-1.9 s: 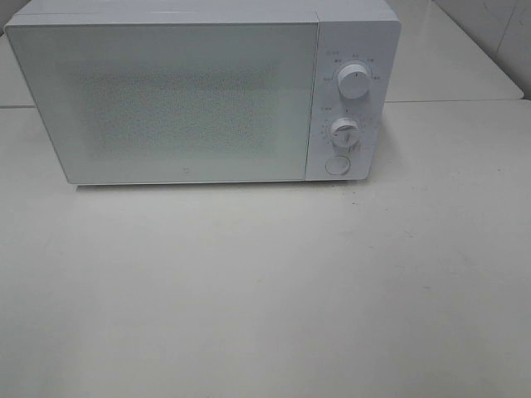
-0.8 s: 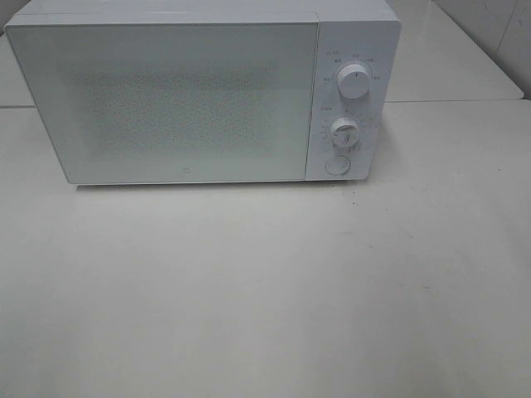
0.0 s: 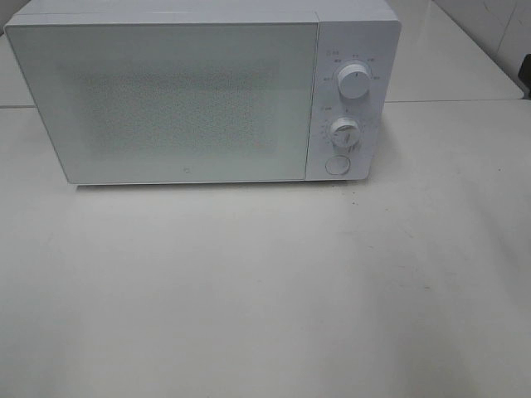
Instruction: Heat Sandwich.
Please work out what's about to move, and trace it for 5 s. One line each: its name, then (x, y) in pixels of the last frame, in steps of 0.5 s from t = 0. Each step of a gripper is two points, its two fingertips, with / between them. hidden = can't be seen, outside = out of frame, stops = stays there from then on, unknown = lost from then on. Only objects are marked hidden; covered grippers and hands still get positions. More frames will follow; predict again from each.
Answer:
black robot gripper: outside (467, 124)/(473, 119) (398, 166)/(404, 162) (383, 167)/(388, 163) (367, 168)/(373, 165) (371, 175)/(375, 171) (387, 185)/(388, 179) (386, 198)/(386, 192) (370, 204)/(370, 197) (350, 182)/(350, 176) (339, 169)/(339, 164)

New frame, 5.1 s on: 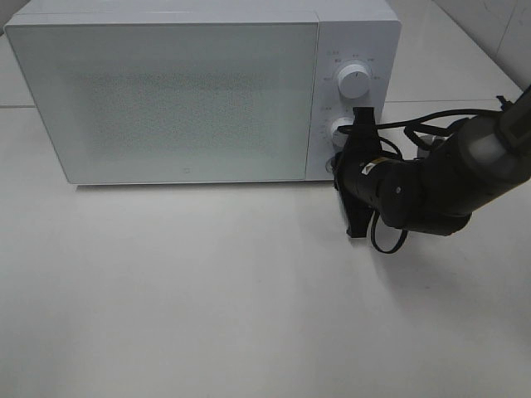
white microwave door: (176, 103) (176, 103) (165, 128) (144, 156) (100, 190) (86, 201) stops
black robot gripper: (337, 167)/(337, 162) (335, 167)/(335, 162) (334, 167)/(334, 162) (334, 167)/(334, 162) (334, 166)/(334, 161) (333, 165)/(333, 160) (330, 167)/(329, 162) (324, 184)/(321, 180) (330, 222)/(325, 218) (366, 240)/(360, 235) (377, 248)/(372, 244)

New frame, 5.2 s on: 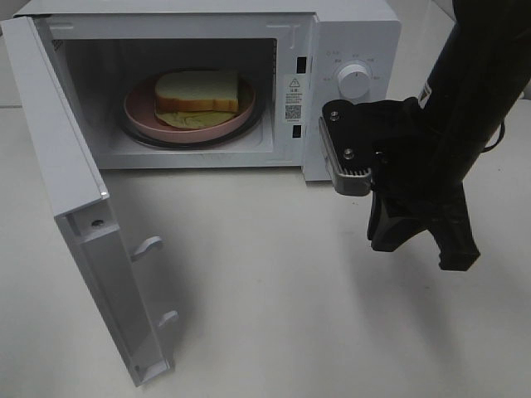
pink plate: (189, 108) (189, 108) (189, 108) (189, 108) (189, 108) (189, 108) (189, 108) (189, 108) (189, 108) (189, 108) (201, 100)
sandwich: (197, 98) (197, 98) (197, 98) (197, 98) (197, 98) (197, 98) (197, 98) (197, 98) (197, 98) (197, 98) (210, 92)
black robot gripper: (379, 250)/(373, 246) (378, 250)/(372, 246) (383, 259)/(370, 210) (346, 231)/(335, 171) (294, 189)/(287, 134) (253, 173)/(248, 120) (216, 168)/(214, 115) (206, 156)/(206, 108) (203, 156)/(204, 111) (205, 144)/(205, 125) (207, 139)/(207, 131)

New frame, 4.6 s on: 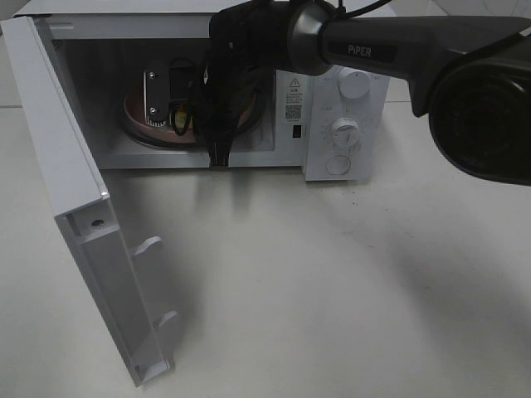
pink plate: (189, 108) (205, 97) (201, 99) (180, 106) (163, 101) (171, 115) (196, 134) (223, 154) (280, 177) (333, 212) (394, 222)
sandwich: (197, 98) (214, 90) (210, 92) (191, 97) (176, 92) (185, 106) (209, 125) (236, 143) (290, 164) (347, 196) (409, 208)
black robot gripper: (206, 139)/(206, 129) (207, 139)/(207, 131) (209, 141)/(209, 133) (208, 144)/(206, 136) (208, 140)/(204, 132) (223, 152)/(219, 144) (257, 170)/(253, 161) (294, 189)/(290, 179) (362, 214)/(357, 203) (425, 255)/(420, 244) (487, 273)/(483, 261)

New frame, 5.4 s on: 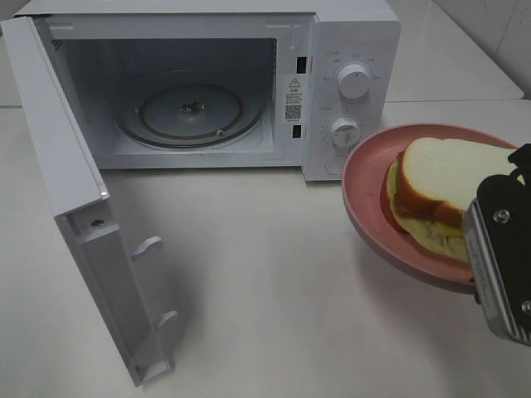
pink plate: (452, 209) (505, 204) (523, 212) (523, 227) (524, 226) (526, 211) hidden hidden (527, 236) (527, 240) (527, 242)
sandwich: (461, 197) (513, 193) (529, 217) (528, 220) (527, 222) hidden hidden hidden hidden hidden hidden
black robot gripper: (523, 265)/(521, 253) outside outside outside (509, 258)/(511, 248) (516, 241)/(518, 231) outside outside (519, 260)/(522, 250) (511, 258)/(517, 232) (504, 257)/(513, 217)

